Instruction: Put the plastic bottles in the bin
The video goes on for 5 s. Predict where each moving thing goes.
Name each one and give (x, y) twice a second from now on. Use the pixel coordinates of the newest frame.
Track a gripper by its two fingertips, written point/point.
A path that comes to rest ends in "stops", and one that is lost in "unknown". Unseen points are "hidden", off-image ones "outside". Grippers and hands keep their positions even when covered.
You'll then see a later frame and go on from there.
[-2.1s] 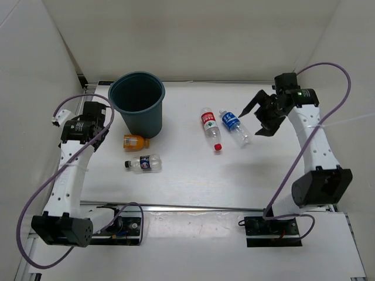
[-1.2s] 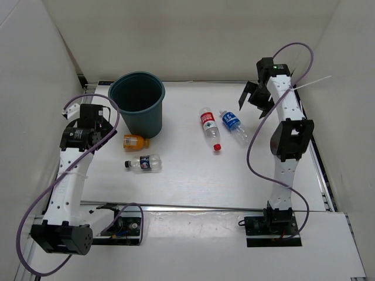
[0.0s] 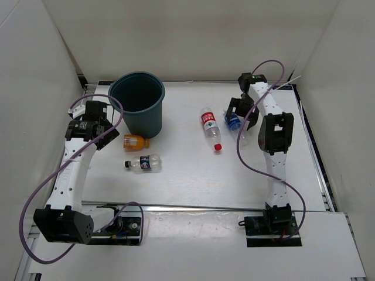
clear bottle with blue label: (237, 128) (238, 127) (238, 124) (234, 87) (188, 62) (167, 62) (161, 64) (155, 70) (137, 70) hidden hidden
robot's left gripper: (92, 152)/(110, 138) (91, 154)/(109, 140) (91, 155)/(109, 141) (90, 154)/(107, 139) (90, 150)/(108, 135) (93, 151)/(112, 136) (93, 145)/(112, 131) (94, 148)/(114, 134) (94, 149)/(114, 135) (96, 154)/(115, 140) (96, 155)/(115, 141)
robot's right gripper: (230, 125)/(247, 130) (229, 133)/(247, 138) (232, 134)/(243, 137) (222, 96)/(232, 102) (174, 67)/(179, 73) (154, 69)/(158, 74) (150, 68)/(155, 73) (141, 72)/(150, 78) (142, 75)/(155, 80) (159, 78)/(177, 80) (200, 103)/(218, 105)

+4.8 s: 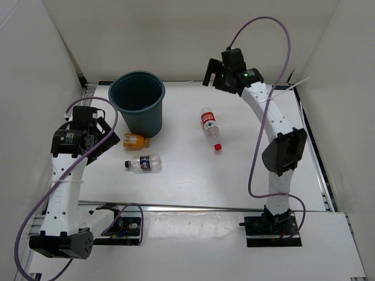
clear bottle with red label: (211, 128) (211, 128) (210, 129) (201, 113) (179, 46) (146, 54) (146, 75) (146, 95) (145, 106) stops
robot's left gripper: (96, 157)/(115, 143) (94, 155)/(114, 141) (92, 155)/(112, 141) (93, 155)/(113, 142) (95, 156)/(115, 143) (102, 155)/(123, 144) (105, 155)/(126, 145) (106, 157)/(127, 148) (119, 161)/(136, 149) (135, 181)/(137, 162) (139, 175)/(139, 156)
robot's right gripper: (203, 84)/(222, 89) (199, 119)/(217, 119) (202, 131)/(217, 130) (197, 118)/(206, 119) (171, 39)/(180, 42) (137, 56)/(146, 55) (134, 60)/(151, 57) (148, 67)/(167, 64) (194, 70)/(216, 70) (206, 86)/(229, 84) (213, 88)/(236, 85)

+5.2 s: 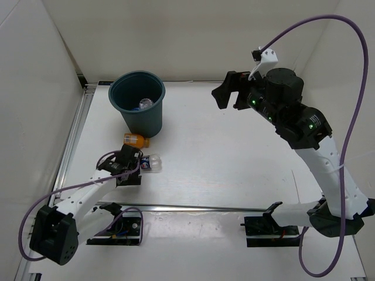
small clear bottle with black cap: (144, 163) (142, 165) (140, 168) (122, 134) (113, 82) (139, 93) (144, 98) stops
robot's left gripper: (140, 176)/(139, 156) (143, 176)/(144, 157) (142, 177)/(143, 165) (119, 138)/(123, 125) (102, 69)/(110, 55) (108, 75)/(125, 62) (81, 123)/(82, 100) (109, 168)/(107, 149) (115, 168)/(114, 152) (121, 151)/(121, 136) (128, 140)/(129, 125)
robot's right gripper: (213, 91)/(237, 88) (217, 96)/(241, 92) (217, 98)/(240, 94) (212, 100)/(235, 96) (212, 101)/(236, 96) (230, 94)/(254, 92) (227, 97)/(250, 94) (223, 100)/(246, 97) (225, 104)/(247, 102) (226, 107)/(249, 104) (227, 108)/(250, 105)

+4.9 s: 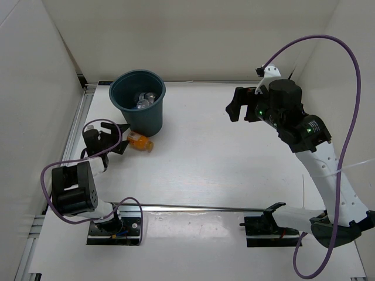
orange juice bottle: (140, 142) (141, 141) (143, 142) (145, 143) (147, 143) (148, 145) (149, 147) (151, 144) (144, 112) (133, 74) (136, 91)
robot's left gripper: (128, 140)/(129, 125) (131, 144)/(132, 128) (134, 147)/(136, 130) (136, 149)/(139, 134) (137, 149)/(139, 136) (140, 150)/(144, 136) (141, 151)/(144, 138) (143, 152)/(147, 139) (137, 115)/(141, 104) (123, 76)/(128, 63) (115, 74)/(123, 59)
robot's right gripper: (227, 108)/(250, 105) (228, 110)/(251, 106) (230, 109)/(253, 106) (230, 110)/(253, 107) (231, 110)/(255, 107) (232, 111)/(255, 108) (232, 112)/(256, 109) (231, 113)/(254, 111) (229, 118)/(251, 115) (229, 119)/(251, 116) (235, 115)/(259, 115)

